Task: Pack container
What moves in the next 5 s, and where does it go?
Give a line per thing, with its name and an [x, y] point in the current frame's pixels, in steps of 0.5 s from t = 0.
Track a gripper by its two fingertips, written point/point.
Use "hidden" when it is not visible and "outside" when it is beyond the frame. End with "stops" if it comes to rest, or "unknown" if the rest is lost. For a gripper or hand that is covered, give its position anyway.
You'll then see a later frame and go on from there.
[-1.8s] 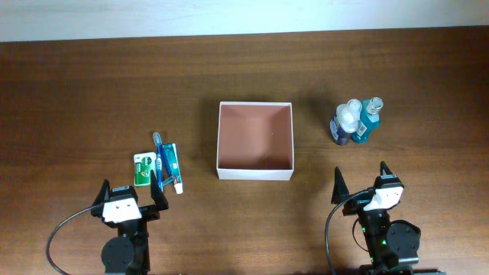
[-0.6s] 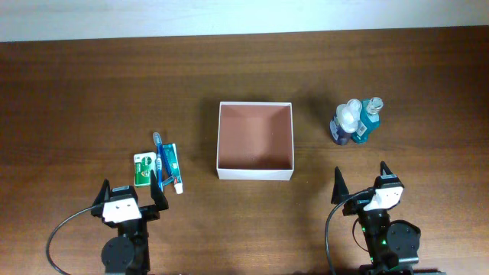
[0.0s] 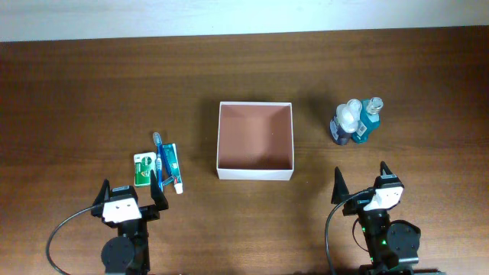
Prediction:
robot's right gripper: [339, 168]/[377, 164] [339, 168]/[377, 164] [340, 166]/[378, 163] [368, 125]/[416, 127] [357, 112]/[392, 112] [368, 106]/[392, 107] [371, 101]/[393, 102] [366, 100]/[387, 100] [375, 102]/[389, 103] [375, 101]/[384, 102] [371, 102]/[383, 103]

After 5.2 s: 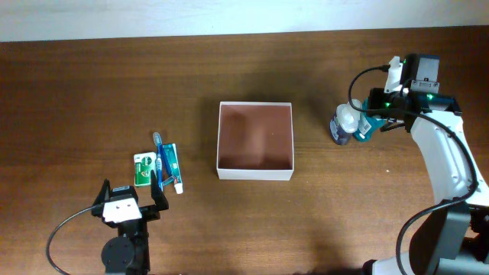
teal mouthwash bottle: [369, 120] [378, 113] [392, 83] [338, 62] [283, 99] [276, 114] [279, 116] [281, 118] stops
robot's right gripper: [372, 103]/[379, 104] [381, 95]/[389, 96] [403, 64]/[412, 65] [337, 52]/[346, 51] [281, 81]/[289, 80] [271, 92]/[278, 91] [273, 95]/[280, 95] [274, 95]/[281, 96] [275, 100]/[282, 100] stops

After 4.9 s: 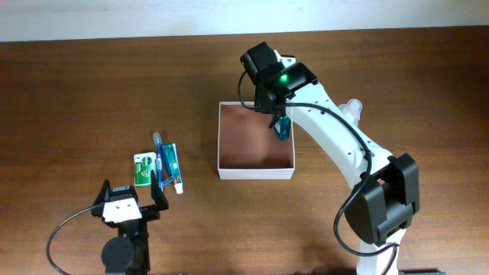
purple soap pump bottle: [345, 123] [345, 123] [345, 123] [345, 123] [345, 123] [345, 123] [344, 123] [344, 124] [343, 125] [343, 127] [329, 140]
robot's right gripper: [275, 101]/[282, 101] [276, 101]/[284, 102] [271, 102]/[296, 104] [277, 89]/[309, 89] [354, 78]/[395, 84] [351, 99]/[384, 103] [343, 108]/[359, 109] [340, 108]/[361, 108] [344, 110]/[355, 111] [355, 110]/[364, 111] [335, 121]/[344, 121]

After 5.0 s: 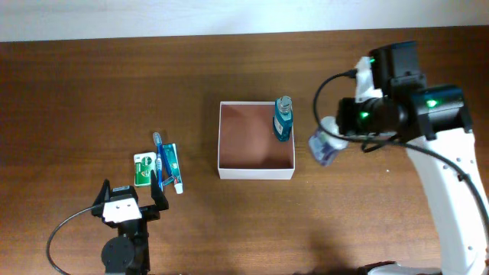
purple soap pump bottle: [329, 140] [285, 137] [274, 138] [275, 142] [282, 146] [282, 148] [282, 149] stops
robot's right gripper: [335, 121]/[344, 121] [292, 119]/[301, 117] [275, 121]/[284, 119] [274, 124]/[282, 123] [281, 129]/[289, 128] [279, 133]/[287, 132] [279, 135]/[287, 134] [280, 139]/[287, 138] [282, 140]/[287, 140] stops

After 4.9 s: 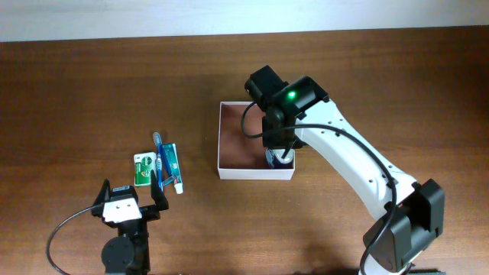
purple soap pump bottle: [280, 152] [281, 152] [276, 152] [257, 150] [252, 150] stops
robot's left gripper: [109, 180]/[151, 172] [109, 180]/[151, 172] [109, 180]/[151, 172] [109, 180]/[151, 172] [109, 180]/[151, 172] [109, 180]/[151, 172] [109, 180]/[151, 172] [109, 180]/[151, 172] [104, 173]/[148, 166] [109, 141]/[152, 138] [131, 154]/[167, 152]
robot's right gripper: [284, 141]/[290, 140] [285, 140]/[291, 140] [289, 138]/[295, 138] [288, 136]/[292, 136] [291, 134]/[295, 134] [332, 122]/[337, 123] [383, 120]/[422, 133] [388, 125]/[426, 140] stops

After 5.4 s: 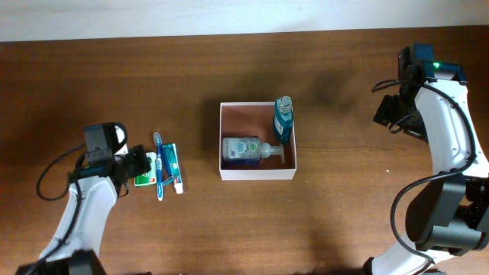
green and white soap bar pack: [145, 169] [144, 167] [143, 166] [143, 157] [145, 117] [225, 105] [256, 116] [257, 124] [258, 128] stops
robot's left gripper: [121, 166]/[144, 159] [135, 171]/[152, 166] [139, 171]/[153, 168] [134, 159]/[145, 157] [137, 119]/[148, 118] [229, 99]/[238, 108] [247, 114]/[253, 124] [249, 119]/[254, 129] [246, 106]/[258, 132] [184, 92]/[217, 111] [151, 138]/[170, 136]

